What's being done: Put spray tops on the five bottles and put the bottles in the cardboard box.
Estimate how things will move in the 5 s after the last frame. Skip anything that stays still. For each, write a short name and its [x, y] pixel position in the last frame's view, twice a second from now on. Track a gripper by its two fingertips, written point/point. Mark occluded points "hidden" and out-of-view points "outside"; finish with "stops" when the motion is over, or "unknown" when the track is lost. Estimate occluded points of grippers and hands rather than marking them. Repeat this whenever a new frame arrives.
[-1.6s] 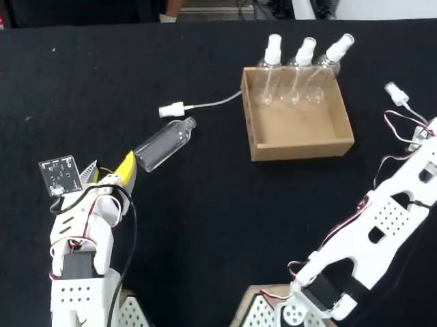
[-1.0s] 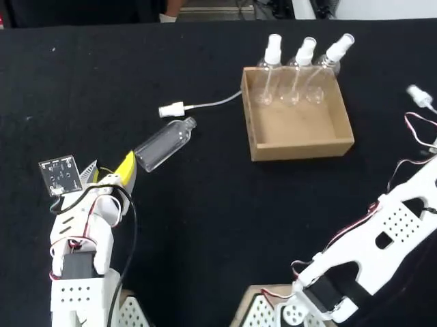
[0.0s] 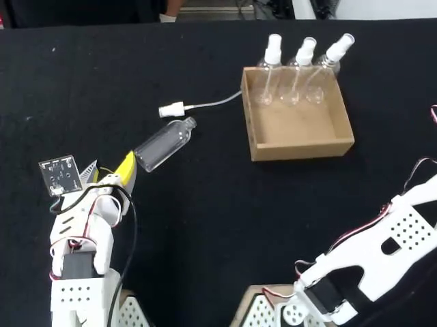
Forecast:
clear plastic bottle: hidden hidden hidden hidden hidden hidden [336, 127] [299, 144] [253, 166] [243, 175] [233, 184]
white spray top with tube: hidden hidden hidden hidden hidden hidden [313, 41] [261, 57] [196, 78] [176, 91] [156, 105]
left gripper: [96, 160]/[132, 151] [97, 160]/[132, 151] [97, 160]/[132, 151] [97, 160]/[132, 151] [97, 160]/[132, 151] [97, 160]/[133, 151] [97, 161]/[133, 152] [97, 161]/[133, 153] [97, 161]/[133, 153] [94, 128]/[135, 125] [90, 95]/[137, 97]
right gripper: outside outside outside outside outside outside [305, 114]/[356, 113] [269, 133]/[315, 122] [223, 155]/[264, 134] [213, 166]/[253, 141] [203, 176]/[242, 149]

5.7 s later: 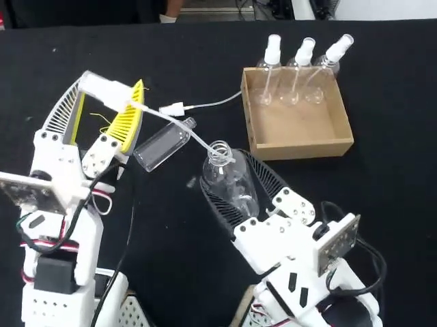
white spray top with tube: [139, 108] [143, 112] [169, 109] [195, 106] [202, 108] [190, 112] [189, 112] [201, 110] [220, 107] [229, 128] [220, 144]
left gripper: [85, 75]/[141, 80] [95, 54]/[154, 63] [123, 63]/[179, 79] [151, 72]/[203, 96] [167, 84]/[218, 115] [142, 82]/[201, 114] [95, 73]/[154, 90] [103, 56]/[159, 70] [151, 33]/[207, 57] [173, 55]/[232, 90] [160, 60]/[221, 95]

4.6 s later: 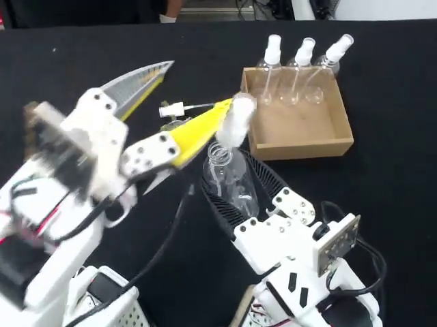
clear plastic bottle: [231, 183] [229, 184] [228, 184] [228, 184] [277, 173] [339, 161] [401, 148] hidden hidden hidden hidden
white spray top with tube: [229, 134] [217, 146] [215, 151] [217, 150] [274, 143] [345, 136] [417, 128] hidden hidden hidden hidden
left gripper: [174, 61]/[233, 99] [156, 60]/[217, 94] [160, 62]/[217, 94] [150, 75]/[207, 109] [144, 106]/[195, 133] [141, 142]/[183, 159] [137, 178]/[171, 184] [136, 188]/[168, 192] stops
right gripper: [202, 177]/[238, 149] [200, 177]/[235, 150] [199, 178]/[234, 150] [199, 177]/[235, 149] [252, 167]/[286, 147] [317, 155]/[349, 144] [382, 143]/[412, 142] outside outside outside outside

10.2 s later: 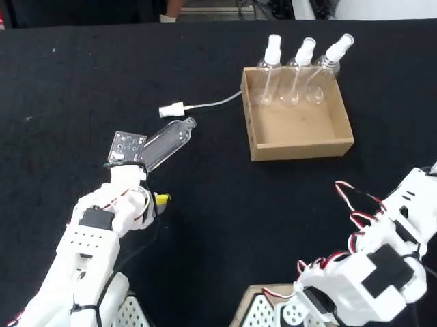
clear plastic bottle: hidden hidden hidden hidden hidden hidden hidden [286, 95] [285, 98] [282, 104] [277, 108]
white spray top with tube: hidden hidden hidden hidden hidden hidden hidden [294, 69] [293, 74] [290, 81] [284, 85]
right gripper: outside outside outside outside outside outside outside [274, 76]/[305, 78] [272, 79]/[303, 80] [269, 83]/[299, 84] [264, 87]/[293, 88]

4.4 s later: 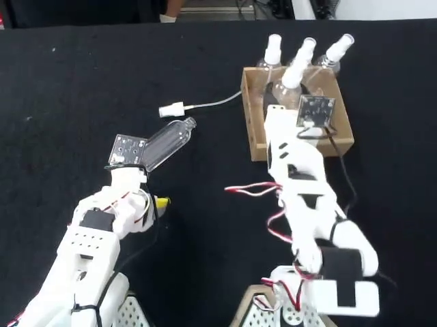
clear plastic bottle: [283, 104] [278, 107] [273, 111] [270, 114] stops
white spray top with tube: [292, 80] [285, 84] [279, 88] stops
left gripper: [137, 196]/[169, 200] [137, 196]/[169, 200] [137, 196]/[169, 200] [137, 196]/[169, 200] [137, 196]/[169, 200] [137, 196]/[169, 200] [137, 196]/[169, 200] [137, 196]/[169, 200] [137, 196]/[169, 200] [96, 186]/[129, 185] [85, 185]/[118, 181]
right gripper: [270, 82]/[300, 84] [265, 86]/[294, 87] [260, 90]/[288, 91] [257, 92]/[287, 91] [255, 91]/[287, 90] [255, 94]/[304, 97] [269, 96]/[325, 106] [286, 121]/[344, 136] [186, 145]/[247, 141] [166, 123]/[208, 135] [161, 133]/[196, 129]

